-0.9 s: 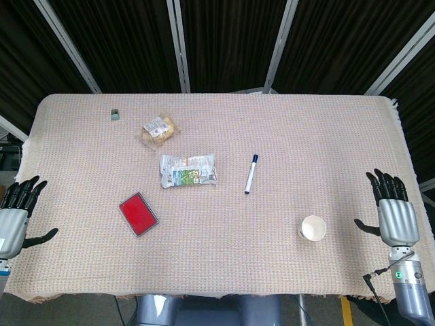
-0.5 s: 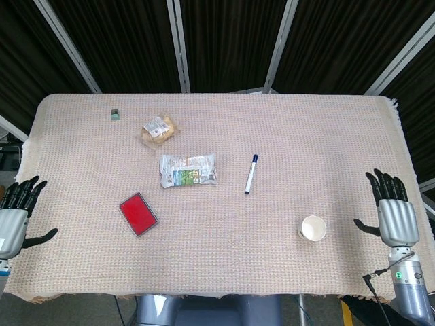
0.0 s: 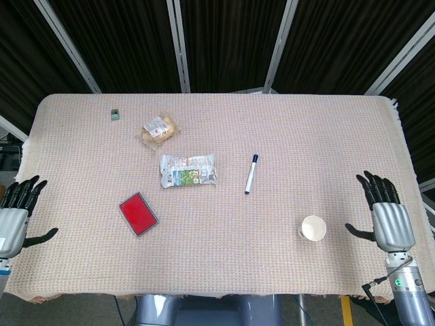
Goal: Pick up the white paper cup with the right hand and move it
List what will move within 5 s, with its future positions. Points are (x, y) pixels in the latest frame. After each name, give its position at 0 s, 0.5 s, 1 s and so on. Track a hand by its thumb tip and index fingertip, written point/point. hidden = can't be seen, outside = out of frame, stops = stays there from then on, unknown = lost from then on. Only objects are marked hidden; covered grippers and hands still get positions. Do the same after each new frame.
white paper cup: (312, 228) (312, 228) (312, 228) (312, 228) (312, 229) (302, 210) (290, 200) (288, 195) (298, 191) (300, 188) (301, 188)
right robot hand: (345, 225)/(357, 175) (327, 255)/(321, 209) (317, 251)/(309, 211) (310, 247)/(303, 216) (309, 241)/(305, 221) (299, 219)/(299, 202) (287, 207)/(287, 192) (287, 201)/(288, 186) (301, 198)/(304, 176) (299, 199)/(301, 170) (292, 198)/(294, 179)

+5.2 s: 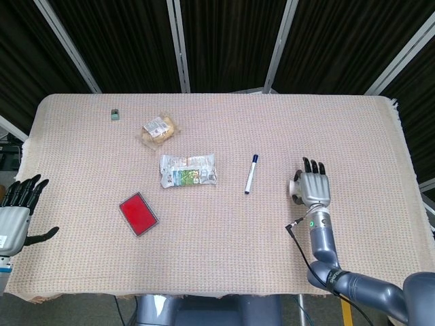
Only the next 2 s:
white paper cup: (302, 187) (297, 176) (290, 170) (289, 178) (295, 181)
right robot hand: (293, 196)/(295, 180) (287, 185)/(290, 169) (282, 175)/(291, 160) (280, 182)/(289, 168) (294, 185)/(304, 171)

